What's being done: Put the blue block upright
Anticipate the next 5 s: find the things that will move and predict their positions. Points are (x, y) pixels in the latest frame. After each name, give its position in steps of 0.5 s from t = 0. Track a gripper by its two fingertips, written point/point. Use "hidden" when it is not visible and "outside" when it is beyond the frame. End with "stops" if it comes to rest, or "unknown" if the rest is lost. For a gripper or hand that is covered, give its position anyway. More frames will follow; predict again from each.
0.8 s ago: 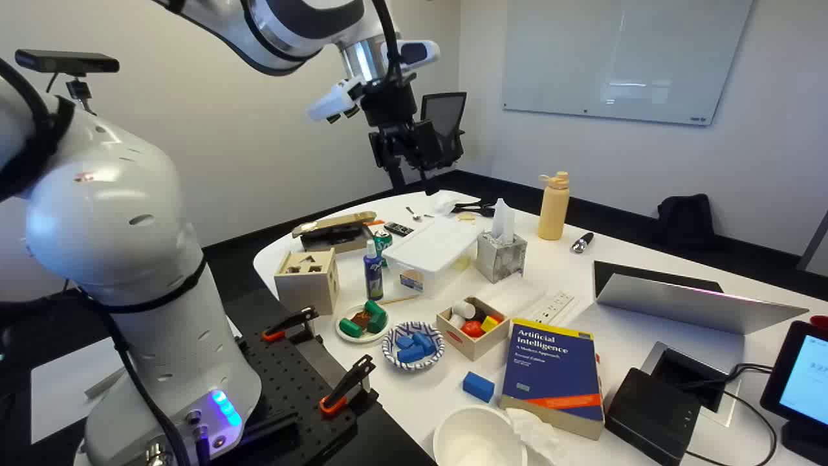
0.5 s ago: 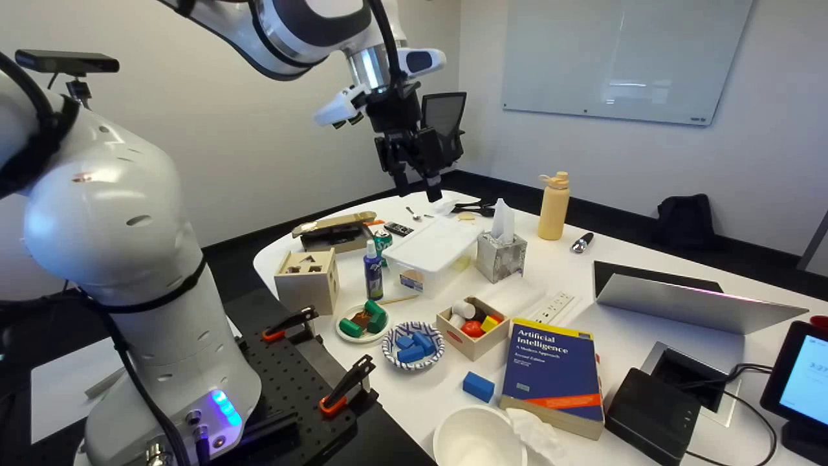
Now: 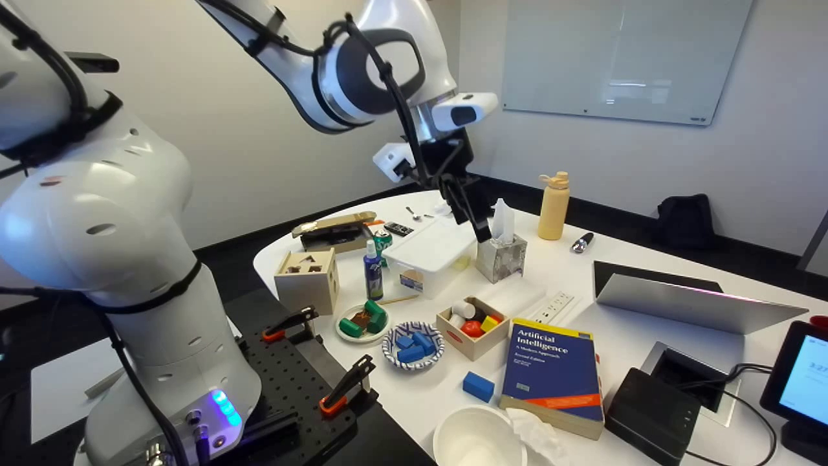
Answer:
blue rectangular block: (479, 387) (479, 387) (479, 387) (479, 387) (479, 387) (476, 384) (473, 381) (467, 374) (459, 366) (452, 359) (451, 358)
gripper: (484, 234)/(462, 219) (500, 319)/(490, 291) (495, 373)/(499, 340) (476, 385)/(487, 356) (474, 400)/(488, 373) (477, 396)/(485, 382) (478, 392)/(484, 382) (456, 371)/(463, 361) (454, 368)/(462, 358) (446, 372)/(454, 363) (444, 373)/(451, 364)

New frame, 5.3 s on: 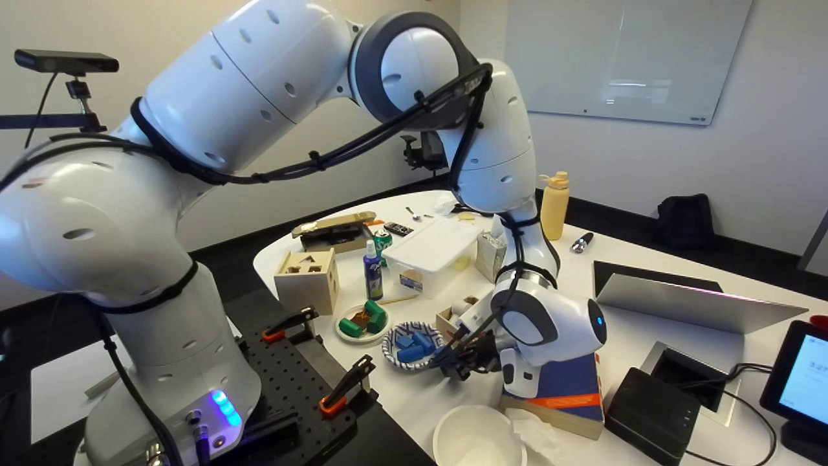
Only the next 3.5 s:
gripper: (443, 371)/(451, 363) (451, 376)/(458, 368) (449, 375)/(456, 368) (448, 373)/(455, 364) (450, 375)/(457, 366) (452, 383)/(465, 367) (455, 385)/(473, 359) (470, 362)/(477, 335)

